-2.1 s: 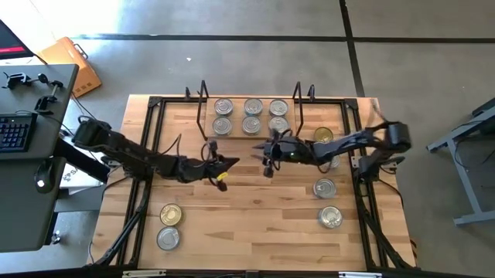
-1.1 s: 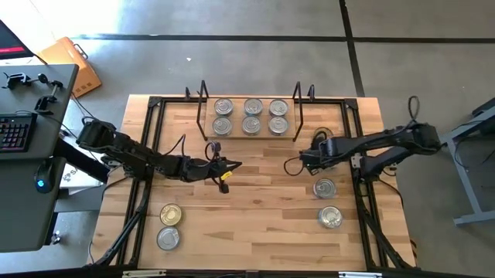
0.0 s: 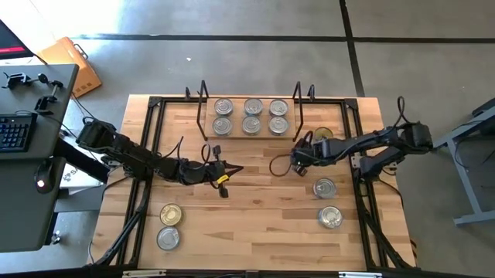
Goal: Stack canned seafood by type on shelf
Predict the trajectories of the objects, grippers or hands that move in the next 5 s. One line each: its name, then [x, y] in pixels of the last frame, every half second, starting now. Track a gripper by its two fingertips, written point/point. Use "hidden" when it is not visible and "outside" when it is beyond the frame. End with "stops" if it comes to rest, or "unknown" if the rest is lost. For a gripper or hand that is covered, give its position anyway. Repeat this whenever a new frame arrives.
silver can with light blue label: hidden [276, 164] [258, 172] [258, 172] [260, 172] [259, 172] [258, 173] [258, 173] [256, 175] stops
robot's left gripper: [244, 168]/[244, 168] [244, 170]/[244, 170] [241, 177]/[241, 177] [250, 178]/[249, 183] [254, 179]/[253, 181] [256, 179]/[256, 179] [259, 180]/[259, 180] [261, 178]/[261, 178] [258, 180]/[258, 181] [257, 171]/[255, 182] [257, 169]/[256, 177]
robot's right gripper: [304, 155]/[304, 155] [283, 166]/[283, 166] [256, 172]/[256, 172] [261, 171]/[261, 171] [266, 174]/[266, 174] [269, 179]/[268, 171] [264, 183]/[261, 174] stops

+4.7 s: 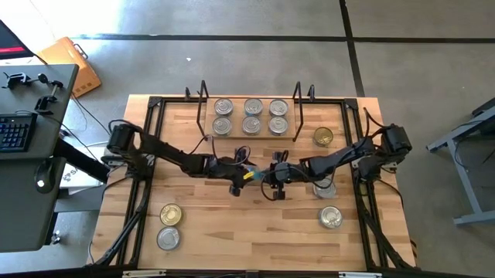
silver can with light blue label: [255, 175] [254, 178] [251, 176] [249, 173] [260, 147] [252, 107] stops
robot's left gripper: [257, 166]/[255, 178] [255, 173]/[255, 180] [247, 170]/[248, 176] [246, 171]/[246, 178] [239, 159]/[243, 171] [242, 161]/[244, 172] stops
robot's right gripper: [262, 180]/[262, 174] [261, 184]/[261, 177] [252, 180]/[253, 170] [249, 180]/[249, 173] [261, 152]/[262, 146] [253, 109]/[253, 103] [253, 108]/[253, 100] [254, 108]/[254, 99] [255, 111]/[254, 101] [257, 135]/[257, 124] [280, 167]/[280, 157]

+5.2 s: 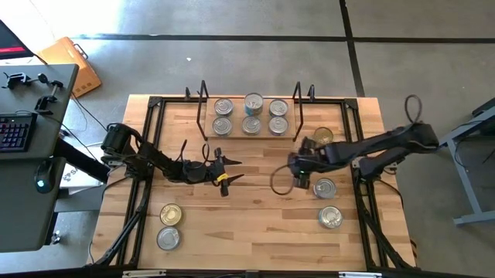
silver can with dark label: [324, 188] [324, 188] [324, 188] hidden [303, 187] [273, 184] [271, 184] [268, 183] [265, 182] [261, 181] [258, 202]
robot's left gripper: [242, 164]/[244, 175] [243, 163]/[245, 174] [243, 163]/[245, 174] [243, 165]/[245, 176] [244, 165]/[246, 176] [252, 177]/[251, 188] [263, 181]/[261, 190] [263, 169]/[262, 177] [251, 184]/[249, 192] [253, 179]/[252, 187] [249, 159]/[250, 167]
robot's right gripper: [292, 169]/[294, 159] [292, 172]/[295, 162] [310, 164]/[314, 155] [319, 187]/[323, 179] [306, 196]/[309, 191] [278, 182]/[279, 177] [285, 169]/[288, 165] [277, 187]/[279, 183] [270, 188]/[271, 183] [266, 179]/[268, 175] [263, 193]/[264, 188]

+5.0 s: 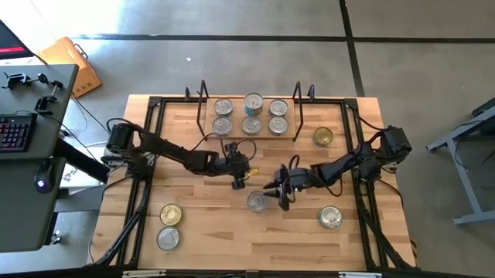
silver can with dark label: [258, 202] [258, 202] [256, 177] stops
robot's left gripper: [249, 159]/[250, 167] [250, 196]/[248, 203] [251, 161]/[252, 165] [257, 174]/[257, 178] [266, 176]/[265, 181] [247, 192]/[246, 196] [250, 178]/[251, 183] [234, 165]/[235, 170] [254, 180]/[253, 185] [253, 182]/[253, 183] [255, 186]/[255, 186]
robot's right gripper: [263, 193]/[264, 188] [266, 192]/[267, 187] [266, 191]/[267, 186] [273, 177]/[276, 172] [274, 175]/[276, 170] [269, 167]/[272, 163] [267, 174]/[269, 169] [269, 199]/[269, 193] [268, 197]/[267, 191] [266, 197]/[265, 191] [265, 194]/[263, 185]

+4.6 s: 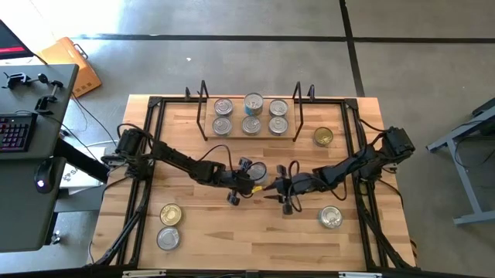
silver can with dark label: [258, 173] [259, 175] [261, 172] [263, 160] [265, 149] hidden hidden hidden [279, 104] stops
robot's left gripper: [253, 183]/[253, 183] [256, 185]/[256, 186] [261, 182]/[261, 182] [262, 182]/[262, 182] [238, 169]/[238, 169] [242, 183]/[242, 183] [242, 183]/[242, 183] [242, 183]/[242, 183] [241, 184]/[241, 184] [241, 187]/[241, 187] [238, 188]/[238, 188]
robot's right gripper: [264, 197]/[264, 191] [265, 193]/[263, 182] [267, 189]/[264, 179] [267, 184]/[266, 178] [262, 165]/[262, 159] [278, 110]/[279, 104] [278, 108]/[279, 103] [278, 115]/[279, 104] [264, 131]/[266, 119] [282, 187]/[285, 174] [289, 171]/[296, 159]

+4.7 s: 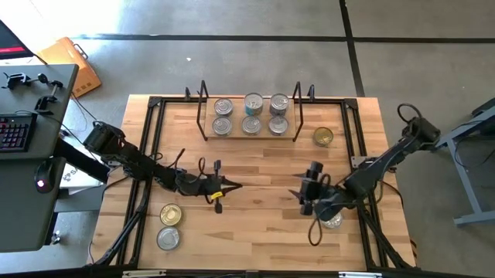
gold can: [171, 215] [171, 215] [171, 215] [171, 215] hidden [219, 185] [226, 193] [234, 201] [238, 204] [236, 202] [235, 201]
robot's left gripper: [242, 186]/[242, 186] [235, 185]/[235, 185] [236, 194]/[236, 194] [198, 198]/[198, 198] [179, 209]/[179, 209] [228, 193]/[228, 194] [217, 185]/[217, 185] [236, 200]/[236, 200] [234, 198]/[234, 198] [230, 198]/[230, 198] [235, 192]/[235, 192]
robot's right gripper: [289, 189]/[292, 175] [288, 170]/[295, 158] [287, 180]/[291, 167] [285, 171]/[290, 160] [285, 166]/[290, 155] [283, 166]/[289, 154] [280, 164]/[285, 153] [264, 202]/[260, 189] [254, 214]/[250, 208] [244, 184]/[243, 179] [254, 213]/[251, 209]

